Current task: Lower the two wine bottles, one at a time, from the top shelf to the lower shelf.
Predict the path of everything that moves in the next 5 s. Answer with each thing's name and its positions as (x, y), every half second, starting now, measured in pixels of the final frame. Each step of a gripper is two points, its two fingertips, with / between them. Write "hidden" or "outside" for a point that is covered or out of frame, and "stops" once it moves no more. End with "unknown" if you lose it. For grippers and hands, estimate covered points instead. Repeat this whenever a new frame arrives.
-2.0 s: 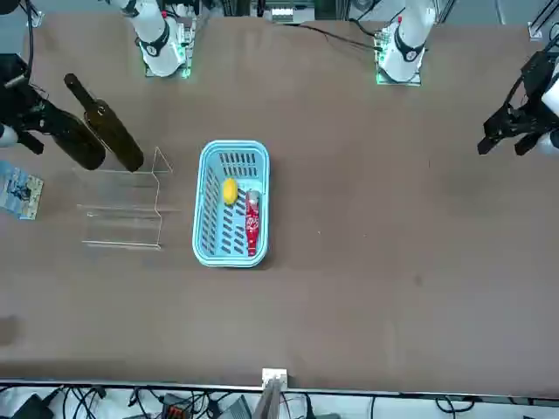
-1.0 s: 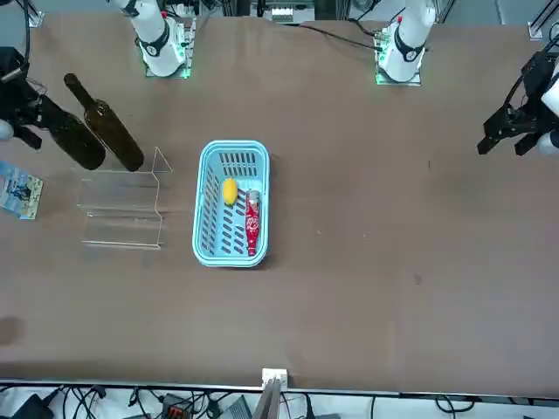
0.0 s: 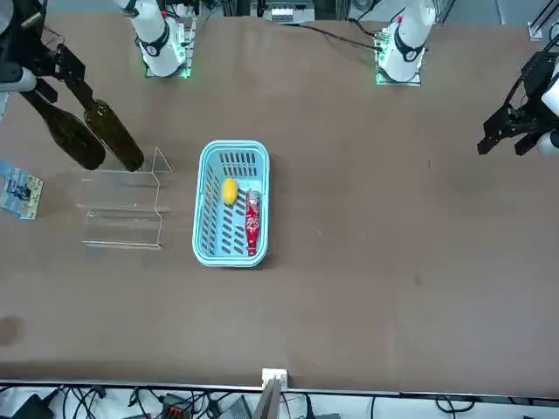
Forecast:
brown square-shouldered wine bottle: (108, 127) (108, 127) (108, 127) (108, 127) (108, 127) (105, 132) (95, 154) (86, 179) (85, 210) (95, 217) (104, 215)
left gripper: (54, 100)/(90, 94) (59, 97)/(91, 93) (64, 95)/(92, 91) (68, 93)/(92, 90) (70, 93)/(90, 90) (68, 99)/(86, 95) (56, 121)/(73, 116) (43, 148)/(60, 142) (46, 184)/(66, 177) (59, 197)/(78, 189) (70, 197)/(87, 188)

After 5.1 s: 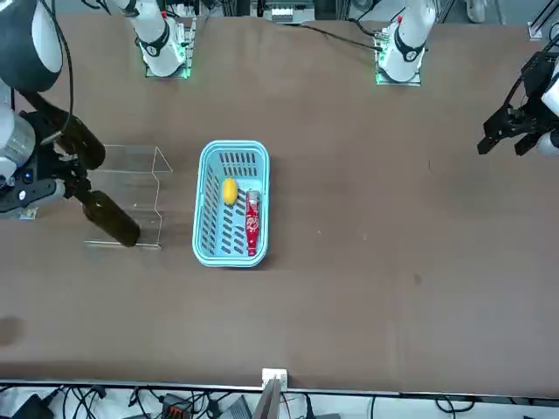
brown square-shouldered wine bottle: (107, 214) (114, 210) stops
left gripper: (73, 197)/(89, 188) (80, 195)/(96, 185) (83, 194)/(99, 185) (83, 195)/(101, 185) (75, 193)/(101, 183) (54, 180)/(87, 170) (28, 154)/(64, 143) (4, 123)/(42, 113) (4, 115)/(41, 105) (3, 107)/(39, 97) (7, 102)/(42, 93)

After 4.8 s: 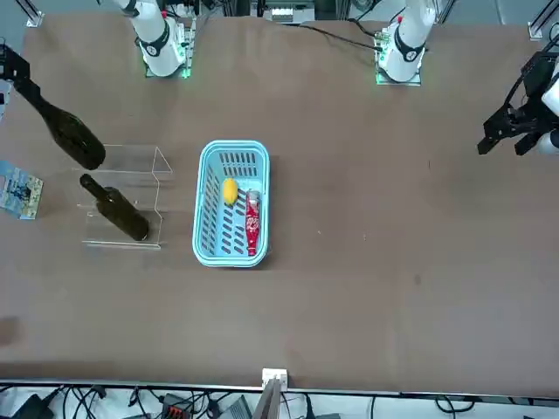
dark green tapered wine bottle: (68, 132) (68, 132) (68, 132) (69, 131) (70, 131) (70, 130) (68, 133) (57, 152) (48, 182) (52, 205) (62, 214)
left gripper: (3, 103)/(38, 93) (11, 102)/(44, 94) (18, 101)/(47, 94) (22, 101)/(46, 95) (24, 101)/(45, 95) (24, 101)/(44, 94) (22, 104)/(42, 96) (9, 123)/(29, 113) (3, 158)/(22, 145) (8, 185)/(27, 171) (19, 197)/(37, 182)

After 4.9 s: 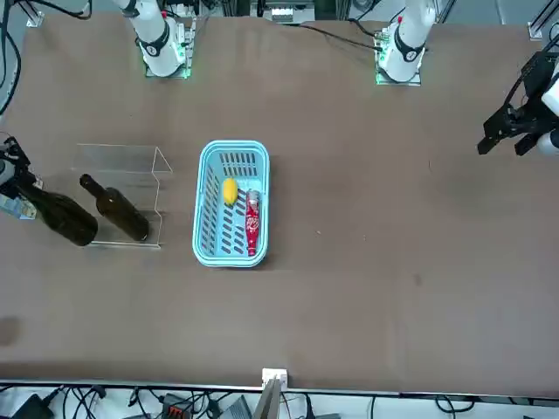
dark green tapered wine bottle: (60, 214) (67, 215) (74, 216) (77, 217) (79, 217) stops
left gripper: (17, 196)/(35, 181) (25, 200)/(43, 185) (33, 204)/(51, 189) (36, 205)/(53, 190) (39, 206)/(56, 191) (39, 207)/(59, 190) (37, 208)/(60, 187) (12, 201)/(42, 178) (0, 175)/(24, 157) (2, 145)/(30, 132) (10, 125)/(50, 118)

